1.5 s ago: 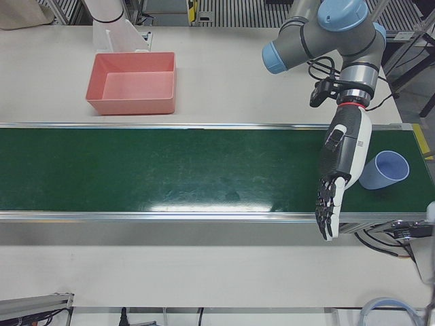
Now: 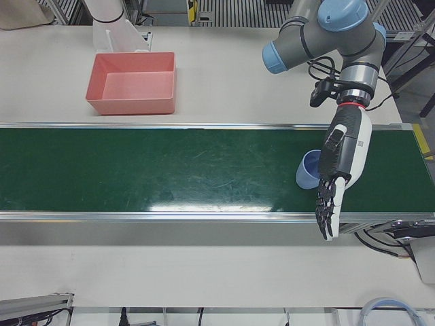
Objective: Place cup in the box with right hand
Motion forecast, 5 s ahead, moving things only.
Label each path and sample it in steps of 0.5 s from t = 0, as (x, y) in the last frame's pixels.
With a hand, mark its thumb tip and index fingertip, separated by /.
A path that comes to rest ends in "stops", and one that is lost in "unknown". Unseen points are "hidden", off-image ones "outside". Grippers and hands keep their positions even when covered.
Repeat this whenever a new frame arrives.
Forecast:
blue plastic cup: (315, 169) (291, 169) (267, 169) (243, 168) (219, 168) (195, 168) (170, 168) (144, 168) (118, 168) (95, 168) (72, 168)

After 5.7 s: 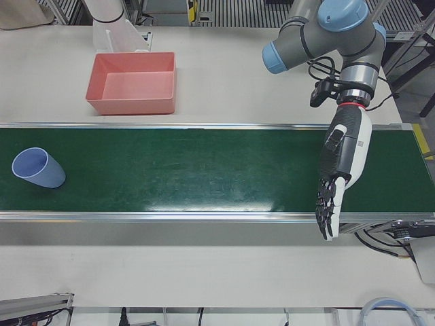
blue plastic cup: (38, 168) (17, 168) (1, 168) hidden hidden hidden hidden hidden hidden hidden hidden

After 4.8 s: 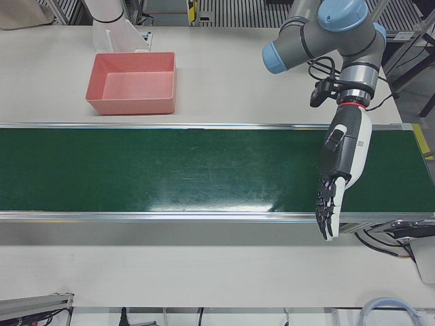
blue plastic cup: hidden hidden hidden hidden hidden (24, 46) (69, 55) (95, 65) (106, 75) (116, 83) (126, 87)
left robot hand: outside outside outside outside outside (11, 33)/(34, 47) (60, 45)/(81, 56) (83, 46)/(103, 62) (85, 39)/(105, 64) (86, 34)/(106, 65) outside

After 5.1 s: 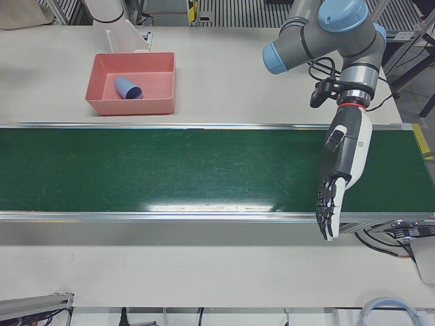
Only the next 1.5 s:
blue plastic cup: (128, 88) (125, 84) (122, 79) (113, 81)

